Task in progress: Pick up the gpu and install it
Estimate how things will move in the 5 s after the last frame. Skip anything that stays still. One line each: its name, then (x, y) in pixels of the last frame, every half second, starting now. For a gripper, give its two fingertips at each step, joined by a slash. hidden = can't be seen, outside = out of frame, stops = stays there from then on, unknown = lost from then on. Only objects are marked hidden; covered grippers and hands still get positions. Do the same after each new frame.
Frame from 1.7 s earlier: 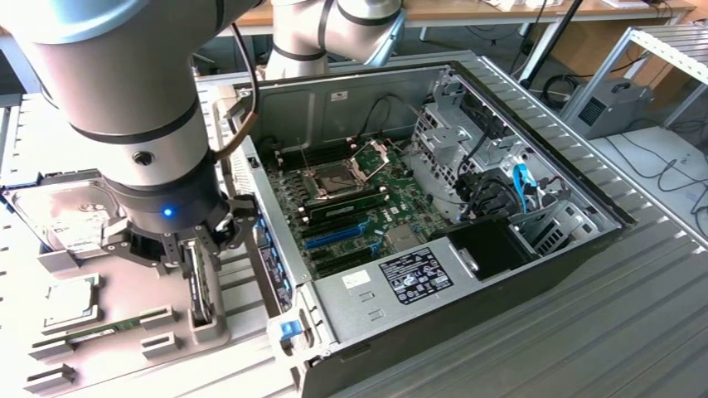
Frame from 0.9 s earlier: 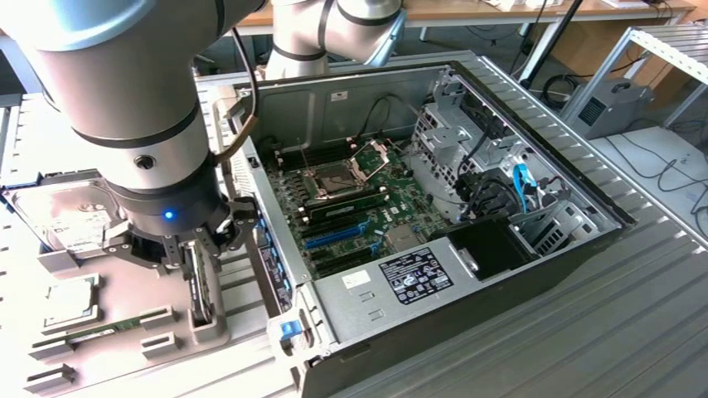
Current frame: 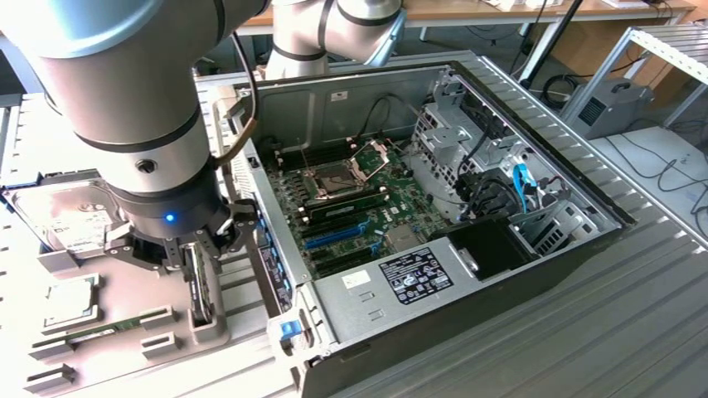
gripper: (219, 269)/(194, 275) (219, 270)/(194, 276) (219, 271)/(195, 277) (219, 271)/(195, 278) (220, 272)/(195, 278) (220, 273)/(196, 279) (220, 273)/(196, 280) (220, 273)/(196, 279) (219, 269)/(195, 276) (215, 262)/(192, 267) (211, 253)/(188, 259)

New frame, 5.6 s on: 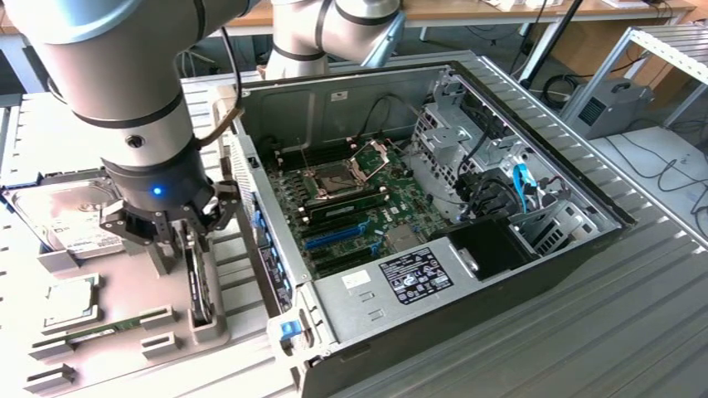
gripper: (206, 248)/(183, 253) (205, 249)/(182, 254) (208, 257)/(185, 263) (206, 263)/(190, 267) (206, 263)/(190, 267) (206, 263)/(190, 267) (206, 262)/(190, 266) (205, 261)/(189, 265) stops

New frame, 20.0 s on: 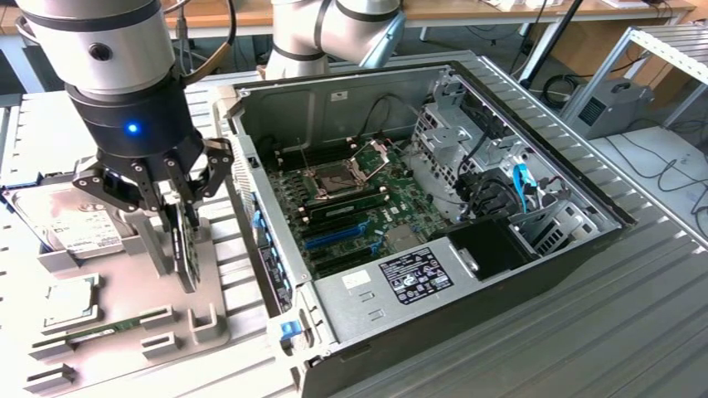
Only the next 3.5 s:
graphics card: (185, 239) (185, 238) (185, 237) (185, 235) (184, 235) (183, 233) (183, 232) (181, 225)
gripper: (194, 222)/(175, 227) (194, 222)/(174, 226) (193, 220)/(174, 225) (193, 218)/(173, 223) (192, 218)/(173, 222) (192, 217)/(173, 221) (192, 215)/(172, 219) (190, 204)/(169, 209)

